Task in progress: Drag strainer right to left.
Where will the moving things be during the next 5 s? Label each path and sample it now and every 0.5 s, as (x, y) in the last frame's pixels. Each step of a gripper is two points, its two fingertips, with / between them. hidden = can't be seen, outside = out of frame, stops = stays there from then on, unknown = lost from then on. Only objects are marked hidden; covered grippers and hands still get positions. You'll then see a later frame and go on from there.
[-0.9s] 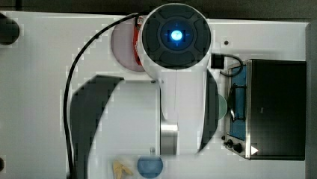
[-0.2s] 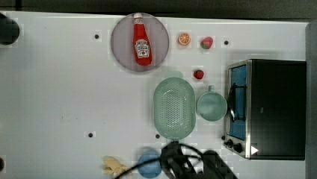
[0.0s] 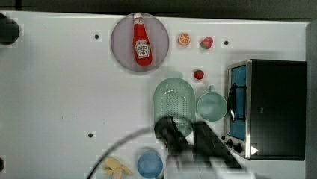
green oval strainer: (174, 108) (174, 108) (174, 108) (173, 107) (166, 106) (154, 108) (135, 111) (116, 110) (101, 107) (86, 105) (75, 103)
gripper: (193, 154)/(170, 125) (177, 130)/(165, 108) (172, 116)/(167, 95) (164, 106)/(161, 86) (154, 118)/(151, 98) (140, 118)/(138, 99) (118, 118)/(118, 97) (101, 118)/(101, 98) (83, 112)/(84, 92) (71, 103)/(72, 83) (63, 114)/(63, 95)

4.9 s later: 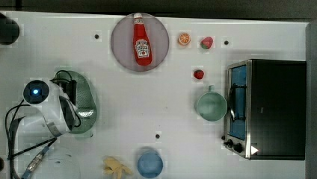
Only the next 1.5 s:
gripper: (65, 111)/(66, 91) (59, 114)/(59, 95) (58, 112)/(56, 92) (81, 98)/(72, 76)

